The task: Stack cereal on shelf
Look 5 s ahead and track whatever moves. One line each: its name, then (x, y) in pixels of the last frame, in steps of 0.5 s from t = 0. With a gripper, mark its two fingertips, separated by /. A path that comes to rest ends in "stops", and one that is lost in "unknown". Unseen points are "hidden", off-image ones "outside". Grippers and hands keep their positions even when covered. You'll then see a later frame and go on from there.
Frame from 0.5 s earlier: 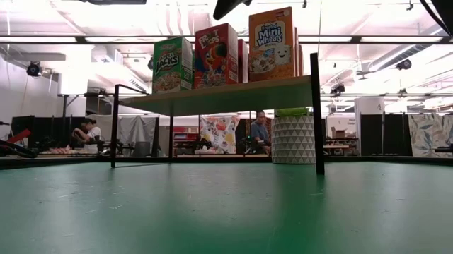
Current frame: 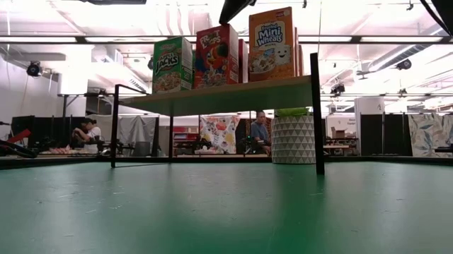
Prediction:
left gripper: outside outside outside outside outside outside outside outside outside (94, 23)/(92, 19) (95, 36)/(94, 32)
right gripper: (224, 25)/(219, 22) outside outside outside outside outside outside outside outside (369, 28)/(370, 24) (366, 42)/(367, 38)

